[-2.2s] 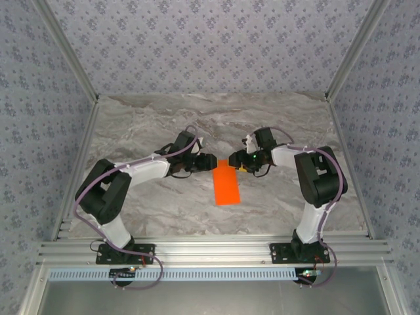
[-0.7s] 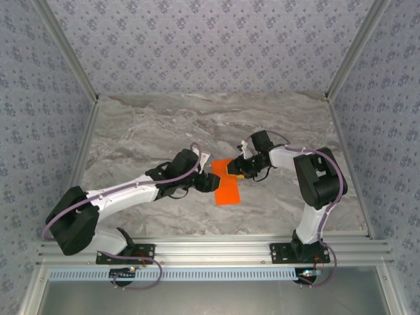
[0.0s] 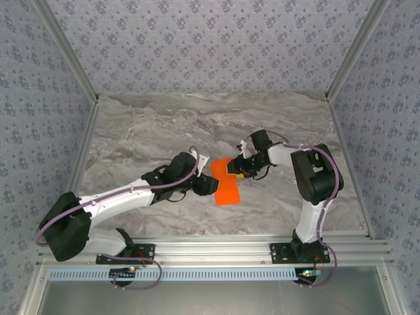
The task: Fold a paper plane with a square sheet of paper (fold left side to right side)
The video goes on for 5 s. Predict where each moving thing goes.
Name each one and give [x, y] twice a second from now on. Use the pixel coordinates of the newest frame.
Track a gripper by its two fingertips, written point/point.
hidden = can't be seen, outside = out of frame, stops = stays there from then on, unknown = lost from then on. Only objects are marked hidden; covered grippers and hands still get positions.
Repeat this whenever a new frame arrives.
robot's left gripper: [206, 178]/[217, 183] [210, 183]/[221, 192] [228, 194]/[240, 204] [232, 194]/[246, 205] [228, 194]/[238, 201] [231, 198]/[232, 199] [233, 198]/[233, 198] [226, 196]/[226, 196] [219, 191]/[219, 191] [215, 190]/[215, 190] [215, 189]/[215, 189]
robot's right gripper: [226, 173]/[231, 175] [229, 172]/[231, 173] [230, 173]/[231, 174] [229, 172]/[230, 173] [229, 172]/[230, 173] [230, 173]/[230, 174] [227, 168]/[233, 172] [236, 158]/[245, 162] [239, 186]/[241, 187] [235, 196]/[237, 196] [235, 199]/[237, 199]

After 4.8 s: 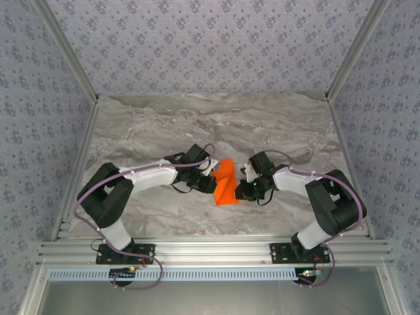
robot's right gripper: [235, 199]/[237, 199] [235, 199]/[237, 199] [235, 199]/[237, 199] [235, 199]/[237, 199] [235, 199]/[237, 200] [235, 199]/[237, 200] [235, 199]/[237, 200] [235, 198]/[237, 199] [227, 181]/[228, 181] [220, 183]/[222, 183] [224, 187]/[226, 187]

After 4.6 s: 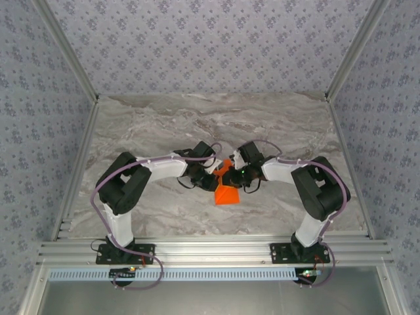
robot's left gripper: [215, 189]/[215, 189] [215, 189]/[215, 189] [214, 183]/[217, 184] [222, 196]/[225, 197] [219, 202]/[222, 202] [218, 203]/[221, 203] [214, 208]/[216, 209] [220, 197]/[221, 198] [217, 201]/[218, 201] stops
robot's right gripper: [221, 184]/[223, 185] [225, 187]/[226, 187] [225, 187]/[226, 187] [225, 187]/[226, 187] [225, 187]/[226, 187] [225, 187]/[226, 187] [225, 187]/[226, 187] [224, 187]/[226, 187] [226, 187]/[228, 187] [220, 192]/[221, 192] [221, 194]/[222, 194]

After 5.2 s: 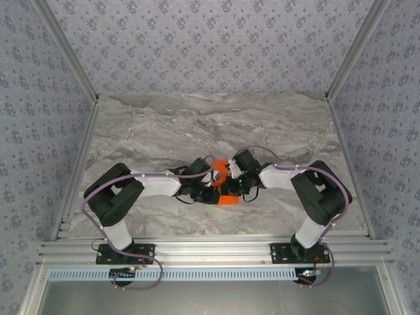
robot's left gripper: [217, 201]/[218, 201] [218, 201]/[219, 201] [218, 200]/[219, 200] [218, 200]/[219, 200] [218, 200]/[219, 200] [225, 191]/[226, 192] [224, 195]/[225, 196] [214, 204]/[216, 205] [209, 185]/[218, 184] [217, 177]/[222, 177] [215, 180]/[221, 180]
robot's right gripper: [221, 194]/[223, 194] [227, 189]/[228, 189] [231, 183]/[232, 183] [242, 171]/[243, 172] [228, 181]/[229, 181] [230, 183]/[232, 183] [230, 183]/[232, 183] [230, 184]/[232, 184] [234, 168]/[242, 169] [236, 174]/[246, 176] [236, 173]/[245, 174]

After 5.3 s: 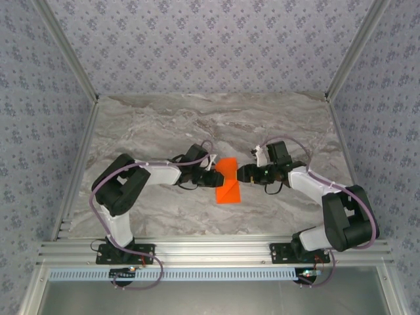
orange paper: [227, 180] [227, 180] [227, 180] [227, 166] [222, 144] [212, 141] [212, 148] [211, 155] [211, 166] [210, 180] [214, 181]
robot's left gripper: [219, 183]/[223, 183] [218, 182]/[219, 182] [217, 182]/[219, 182] [203, 175]/[215, 174] [203, 153]/[212, 154] [213, 153]/[216, 154] [215, 157]/[215, 157] [209, 164]/[209, 164] [199, 175]/[199, 175] [208, 187]/[208, 187] [217, 188]/[226, 193]
robot's right gripper: [236, 177]/[245, 178] [231, 176]/[240, 179] [226, 181]/[233, 184] [229, 174]/[229, 174] [226, 144]/[226, 144] [217, 144]/[217, 144] [219, 145]/[221, 145] [264, 152]/[288, 154] [286, 159]/[313, 164] [288, 163]/[315, 167] [285, 166]/[312, 170]

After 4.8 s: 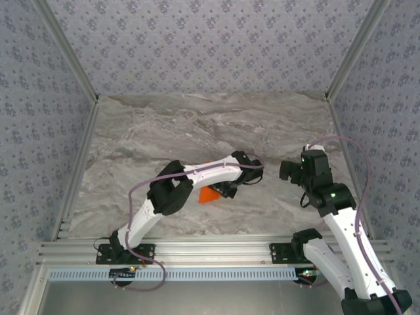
orange paper: [211, 181] [219, 182] stops
robot's left gripper: [211, 188]/[217, 192] [221, 183]/[234, 188] [195, 181]/[207, 179] [202, 181]/[212, 177] [203, 184]/[213, 180] [206, 184]/[215, 180] [210, 185]/[217, 183] [214, 182]/[214, 182] stops
robot's right gripper: [287, 166]/[314, 170] [278, 167]/[304, 170] [241, 173]/[250, 174] [222, 164]/[229, 165] [221, 164]/[228, 165] [221, 164]/[228, 165] [221, 164]/[228, 165] [222, 160]/[234, 159] [221, 203]/[236, 189] [214, 208]/[226, 193] [216, 196]/[216, 196]

